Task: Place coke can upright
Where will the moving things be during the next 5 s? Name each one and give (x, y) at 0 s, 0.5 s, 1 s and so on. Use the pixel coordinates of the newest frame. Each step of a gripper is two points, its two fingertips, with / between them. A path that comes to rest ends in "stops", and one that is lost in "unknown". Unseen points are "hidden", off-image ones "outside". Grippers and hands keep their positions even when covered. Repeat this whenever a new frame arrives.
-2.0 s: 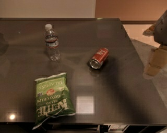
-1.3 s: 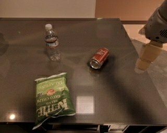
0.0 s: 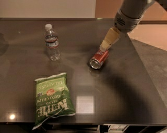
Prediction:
robot gripper: (102, 50)/(127, 31) (94, 47)/(125, 34) (89, 46)/(125, 36) (89, 46)/(125, 37) (89, 46)/(126, 39) (87, 47)/(123, 45) (86, 48)/(121, 51) (88, 49)/(121, 56) (91, 51)/(118, 59) (96, 53)/(112, 59) (95, 52)/(110, 57)

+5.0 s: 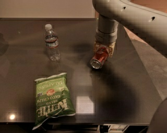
red coke can: (100, 58) (102, 55) (103, 52) (105, 49) (105, 44) (101, 43) (98, 45) (100, 47) (102, 47) (102, 46) (102, 45)
robot gripper: (95, 52)/(110, 57) (95, 50)/(111, 51) (95, 48)/(111, 46) (95, 45)/(109, 41) (96, 39)/(105, 33) (92, 38)/(100, 32) (89, 40)/(97, 34) (92, 44)/(101, 35) (94, 45)/(104, 34) (95, 44)/(104, 34) (95, 43)/(105, 34)

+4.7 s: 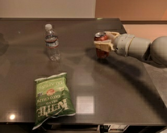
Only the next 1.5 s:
red coke can: (102, 45) (102, 45) (101, 46) (101, 49)
robot gripper: (95, 43)/(104, 33) (95, 43)/(105, 34) (95, 44)/(105, 35) (93, 51)/(110, 34)

